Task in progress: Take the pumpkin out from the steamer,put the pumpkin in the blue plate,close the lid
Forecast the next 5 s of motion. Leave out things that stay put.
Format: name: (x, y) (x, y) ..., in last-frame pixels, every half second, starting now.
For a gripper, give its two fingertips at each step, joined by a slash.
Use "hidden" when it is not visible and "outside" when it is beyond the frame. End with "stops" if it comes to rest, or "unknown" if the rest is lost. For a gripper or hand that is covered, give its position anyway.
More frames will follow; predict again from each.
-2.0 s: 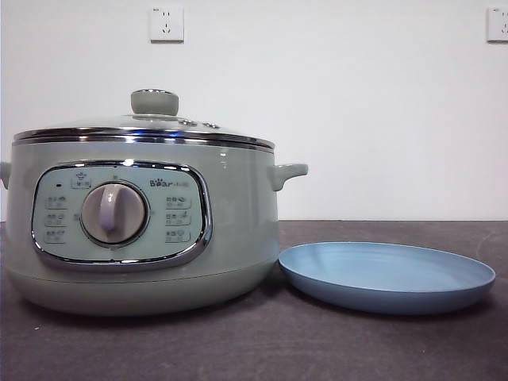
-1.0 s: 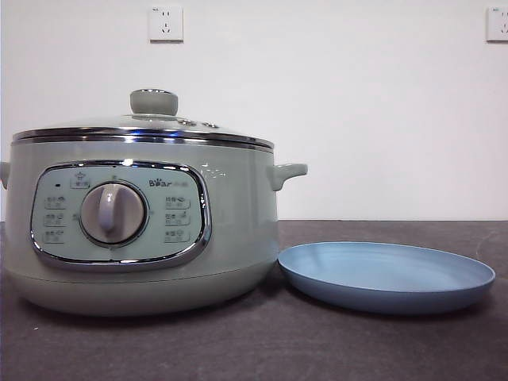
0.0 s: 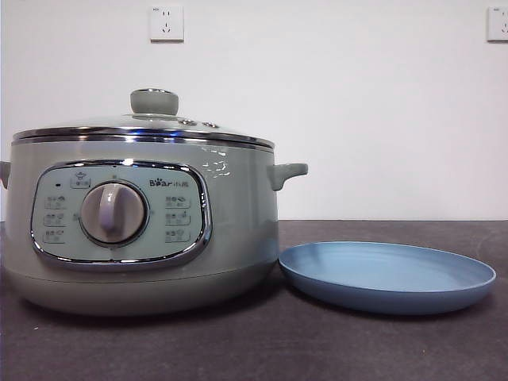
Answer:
left gripper: outside (38, 16)/(66, 0) (79, 40)/(121, 11) (125, 79)/(177, 55) (137, 115)/(186, 103) (139, 113)/(178, 108) (138, 112)/(178, 107) outside outside outside outside
right gripper: outside outside (475, 8)/(477, 13) (474, 10)/(476, 16) (475, 13)/(477, 19) (475, 14)/(477, 20) (440, 13)/(453, 28) (346, 6)/(389, 49) (212, 36)/(278, 75) (129, 134)/(200, 151) (119, 183)/(185, 190)

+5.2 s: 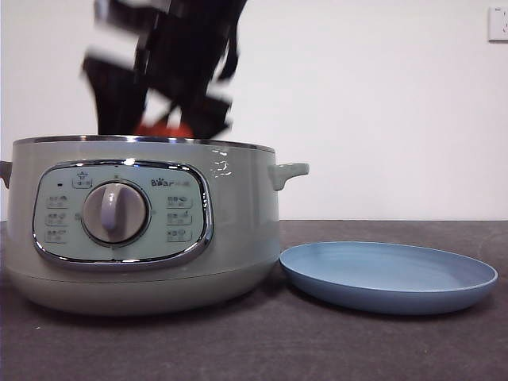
glass lid with knob: hidden (39, 0) (53, 0) (59, 0) (75, 6) (109, 47) (133, 98) (138, 122) (143, 125) stops
orange pumpkin: (160, 153) (352, 57) (421, 160) (409, 239) (408, 254) stops
left gripper: outside outside outside outside outside (124, 54)/(165, 52) (127, 76)/(169, 74) (134, 107)/(175, 104) (139, 111)/(180, 107) (141, 114)/(181, 110) (130, 94)/(178, 84)
right gripper: (113, 171)/(176, 175) (302, 72)/(365, 83) (366, 187)/(439, 171) (358, 258)/(429, 245) (353, 254)/(427, 244) (361, 129)/(436, 137) (416, 22)/(459, 37) (473, 18)/(477, 23) stops

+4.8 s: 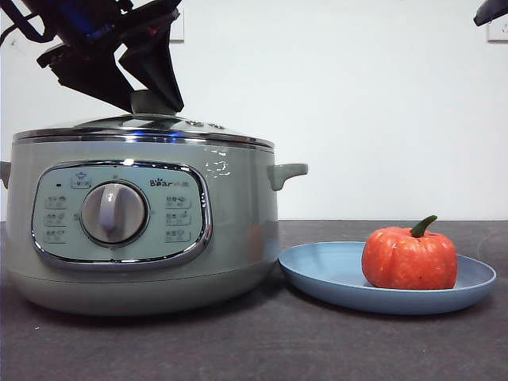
left gripper: (141, 114)/(181, 110) (116, 69)/(174, 52) (59, 21)/(84, 15) (37, 42)/(38, 34) (18, 62)/(16, 57) outside outside outside outside outside outside
right gripper: (474, 19)/(477, 25) (474, 19)/(477, 24) (473, 1)/(475, 4) (467, 25)/(470, 33) (472, 43)/(474, 51) (473, 44)/(475, 54) (478, 56)/(480, 66) (485, 73)/(488, 82) (487, 77)/(491, 87) (492, 87)/(497, 97) outside

